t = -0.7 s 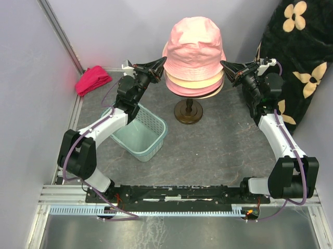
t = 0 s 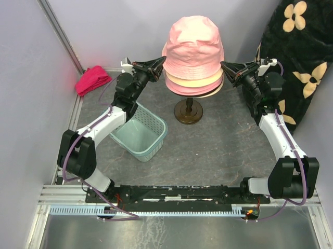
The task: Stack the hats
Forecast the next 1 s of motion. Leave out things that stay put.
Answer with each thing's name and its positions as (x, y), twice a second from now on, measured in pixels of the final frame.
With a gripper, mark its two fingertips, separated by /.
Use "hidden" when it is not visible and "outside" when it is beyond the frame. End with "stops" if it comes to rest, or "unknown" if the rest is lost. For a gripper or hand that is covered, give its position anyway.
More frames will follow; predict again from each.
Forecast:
robot's left gripper: (165, 58)/(165, 58) (163, 70)/(162, 65) (122, 55)/(124, 49)
robot's right gripper: (222, 63)/(222, 63) (224, 64)/(223, 69) (245, 60)/(249, 66)

